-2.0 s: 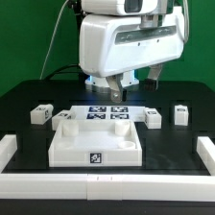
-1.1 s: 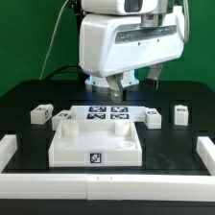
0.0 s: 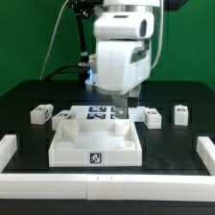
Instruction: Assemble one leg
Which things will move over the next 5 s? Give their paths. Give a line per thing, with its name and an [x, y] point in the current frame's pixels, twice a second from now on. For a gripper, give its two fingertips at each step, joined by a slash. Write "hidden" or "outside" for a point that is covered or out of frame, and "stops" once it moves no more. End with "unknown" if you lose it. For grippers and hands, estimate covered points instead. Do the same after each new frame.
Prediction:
white square tabletop: [96, 141] [96, 141] [96, 141] [96, 141] [96, 141] [97, 143] [98, 144] [114, 148] [134, 153] [154, 158] [161, 159]
gripper: [124, 118]/[131, 109] [126, 122]/[125, 112] [125, 121]/[122, 111] [109, 125]/[106, 114] [106, 136]/[103, 123] [104, 132]/[104, 126] [104, 130]/[104, 129] [109, 130]/[109, 129] [136, 137]/[136, 136] [156, 141]/[155, 140] [161, 143]/[161, 142]

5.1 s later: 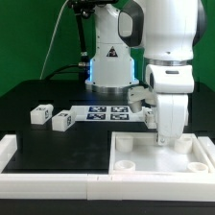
gripper: [162, 143]/[162, 142] [164, 143]/[163, 142] [165, 148]/[162, 138] [166, 149]/[161, 136] [170, 124]/[167, 114] [168, 115]/[168, 106] [164, 109]/[184, 104] [162, 106]/[192, 104] [166, 107]/[197, 107] [168, 107]/[198, 106] [174, 111]/[202, 110]

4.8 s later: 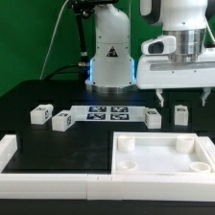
white table leg: [181, 115] [181, 115] [181, 115] [181, 115] [181, 115] [181, 115] [181, 115] [180, 113] [181, 104] [184, 100] [188, 100]
gripper: [168, 107]/[198, 107] [176, 111]/[204, 110] [167, 111]/[195, 111] [169, 107]/[196, 108] [167, 109]/[194, 111] [168, 112]/[194, 113] [172, 112]/[190, 113] [175, 112]/[187, 113] [174, 102]/[186, 102] [178, 98]/[190, 98] [180, 97]/[193, 97]

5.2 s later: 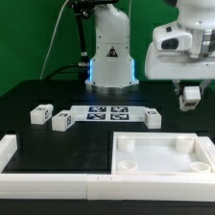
white table leg: [190, 98] [191, 94] [188, 95] [185, 96] [183, 98] [186, 101] [191, 106] [196, 115] [201, 125] [201, 132] [202, 140]
gripper: [184, 94]/[197, 94] [184, 90]/[198, 89] [185, 87]/[198, 86] [175, 88]/[190, 86] [173, 92]/[189, 90] [169, 93]/[185, 92] [189, 100]/[207, 98] [191, 103]/[210, 101] [188, 116]/[206, 114] [191, 133]/[209, 130] [190, 139]/[208, 137]

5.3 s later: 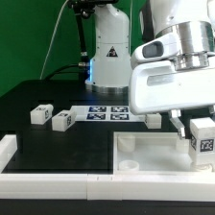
gripper: [190, 138]/[209, 136] [180, 140]/outside [178, 140]/outside [174, 129]/outside [181, 129]/outside [180, 131]/outside [182, 136]/outside [188, 138]/[213, 134] [191, 137]/[211, 135] [192, 135]/[211, 138] [196, 133]/[208, 140]

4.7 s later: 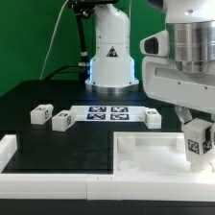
white table leg: [199, 144] [199, 145] [199, 144] [199, 144] [199, 144] [199, 144] [200, 145] [202, 145] [203, 145] stops
gripper: [194, 134]/[209, 139] [198, 133]/[206, 140] [197, 130]/[209, 143] [184, 131]/outside [176, 135]/outside [178, 138]/outside [191, 137]/[211, 136] [192, 136]/[211, 139] [194, 134]/[208, 141] [198, 134]/[203, 142] [195, 130]/[210, 146]

